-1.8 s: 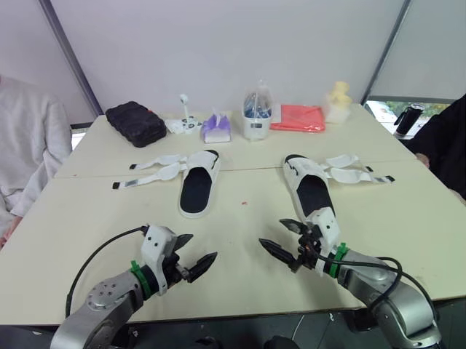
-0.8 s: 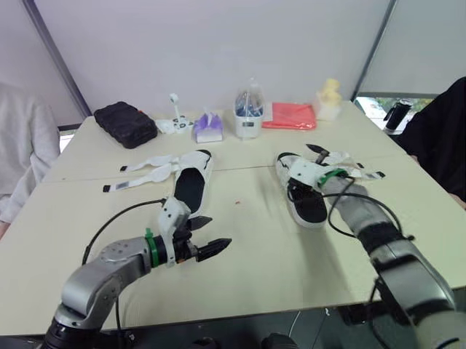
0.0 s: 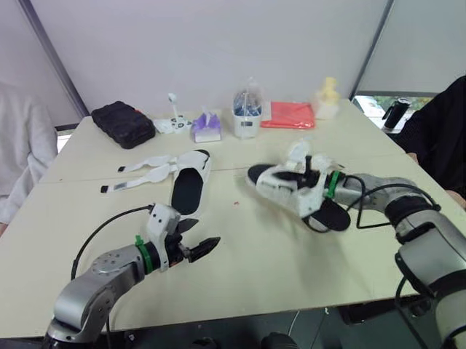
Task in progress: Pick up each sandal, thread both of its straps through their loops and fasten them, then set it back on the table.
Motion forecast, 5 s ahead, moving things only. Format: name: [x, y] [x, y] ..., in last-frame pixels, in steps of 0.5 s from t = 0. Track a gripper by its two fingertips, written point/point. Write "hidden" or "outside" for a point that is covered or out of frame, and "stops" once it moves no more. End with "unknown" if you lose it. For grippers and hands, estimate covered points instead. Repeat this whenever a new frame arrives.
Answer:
white sandal with black insole: [297, 195] [284, 224] [272, 222] [271, 222] [269, 222] [281, 222] stops
left gripper: [199, 220]/[221, 238] [200, 226]/[222, 243] [202, 228]/[225, 244] [209, 212]/[225, 231] [220, 226]/[223, 230] [247, 233]/[248, 238] [254, 233]/[256, 238] [261, 233]/[263, 238] [263, 233]/[264, 238] [263, 233]/[264, 238] [261, 229]/[262, 234]
right gripper: [272, 174]/[275, 182] [254, 221]/[257, 225] [243, 217]/[247, 222] [282, 184]/[283, 206] [310, 150]/[298, 175] [284, 152]/[281, 155] [283, 152]/[279, 155] [281, 152]/[277, 156] [282, 158]/[278, 162] [270, 159]/[273, 165] [268, 162]/[271, 168]

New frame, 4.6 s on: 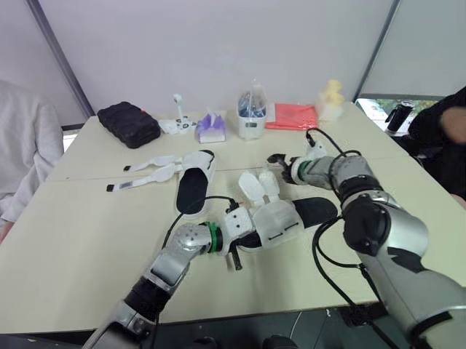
left gripper: [263, 233]/[264, 238] [260, 228]/[261, 233] [257, 224]/[258, 228] [254, 220]/[255, 224] [253, 222]/[254, 226] [254, 224]/[255, 229] [255, 226]/[256, 230] stops
right gripper: [267, 159]/[272, 166] [269, 163]/[271, 168] [270, 166]/[270, 170] [272, 179]/[271, 182] [288, 218]/[286, 226] [331, 221]/[316, 242] [312, 234]/[302, 249] [293, 247]/[289, 256] [276, 261]/[277, 266] [268, 258]/[270, 261] [272, 219]/[274, 221]

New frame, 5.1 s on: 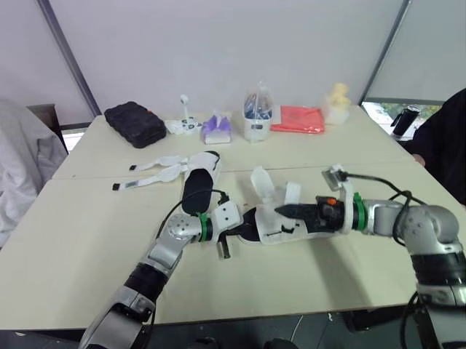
white sandal with black insole: [292, 221] [292, 221] [292, 221] [294, 223] [296, 224] [298, 223] [299, 223] [299, 223] [299, 224] [302, 231] [310, 253]
right gripper: [274, 209]/[275, 211] [275, 201]/[277, 204] [280, 204]/[281, 207] [279, 215]/[280, 216] [282, 218]/[287, 216] [288, 218]/[297, 213] [291, 231]/[292, 231] [292, 238]/[290, 240] [290, 250]/[289, 252] [289, 294]/[289, 297] [286, 298]/[286, 302]

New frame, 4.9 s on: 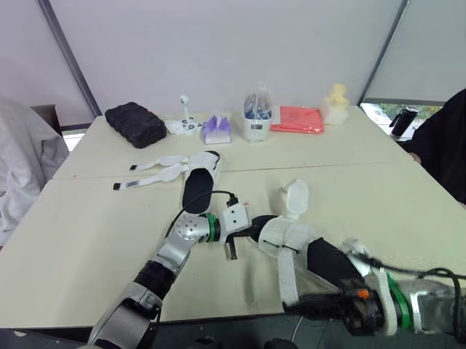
left gripper: [264, 228]/[265, 233] [264, 229]/[266, 233] [265, 229]/[266, 233] [265, 229]/[267, 233] [266, 229]/[267, 233] [266, 229]/[267, 233] [266, 229]/[267, 234] [266, 231]/[268, 235] [268, 233]/[269, 237] [273, 244]/[272, 248] [274, 246]/[274, 251]
right gripper: [285, 306]/[285, 310] [292, 267]/[291, 271] [299, 228]/[298, 232] [307, 204]/[302, 207] [315, 200]/[303, 203] [315, 198]/[305, 200] [312, 195]/[310, 198] [312, 205]/[310, 208] [309, 210]/[307, 212] [299, 189]/[296, 192] [278, 196]/[279, 198]

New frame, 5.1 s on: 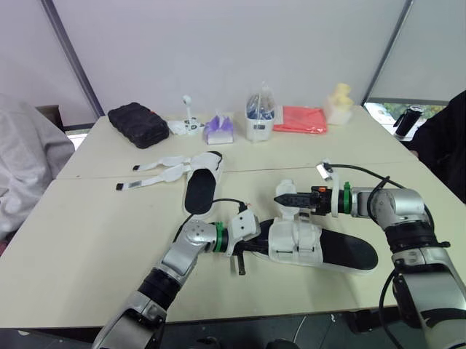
white sandal with black insole: [312, 245] [310, 243] [308, 242] [307, 241] [307, 241] [307, 241] [307, 241] [307, 240] [306, 241] [315, 260] [315, 256]
right gripper: [274, 198]/[276, 201] [264, 178]/[266, 180] [261, 172]/[263, 175] [269, 172]/[271, 174] [288, 180]/[292, 182] [258, 181]/[265, 185] [256, 165]/[260, 169] [261, 159]/[263, 161] [264, 201]/[268, 208] [275, 214]/[278, 244] [320, 215]/[313, 242]

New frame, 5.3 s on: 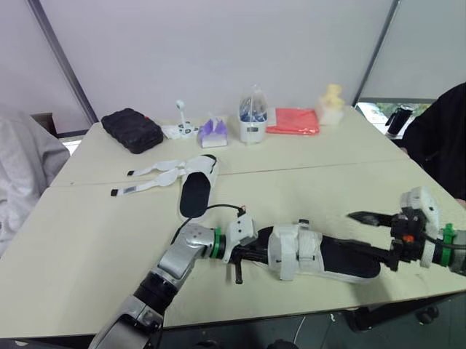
white sandal with black insole: [315, 254] [322, 258] [324, 258] [324, 258] [312, 253] [313, 253] [317, 255] [322, 256] stops
left gripper: [273, 255]/[272, 260] [282, 259]/[281, 263] [285, 259]/[284, 264] [285, 259]/[284, 264] [271, 259]/[270, 263] [271, 258]/[271, 263] [276, 258]/[276, 262] [281, 257]/[281, 261] stops
right gripper: [347, 215]/[333, 241] [322, 244]/[312, 272] [316, 243]/[307, 268] [356, 148]/[388, 154] [351, 106]/[387, 113] [337, 143]/[361, 156] [325, 194]/[336, 214] [312, 246]/[310, 273] [304, 258]/[298, 278] [297, 259]/[291, 271] [293, 260]/[286, 267]

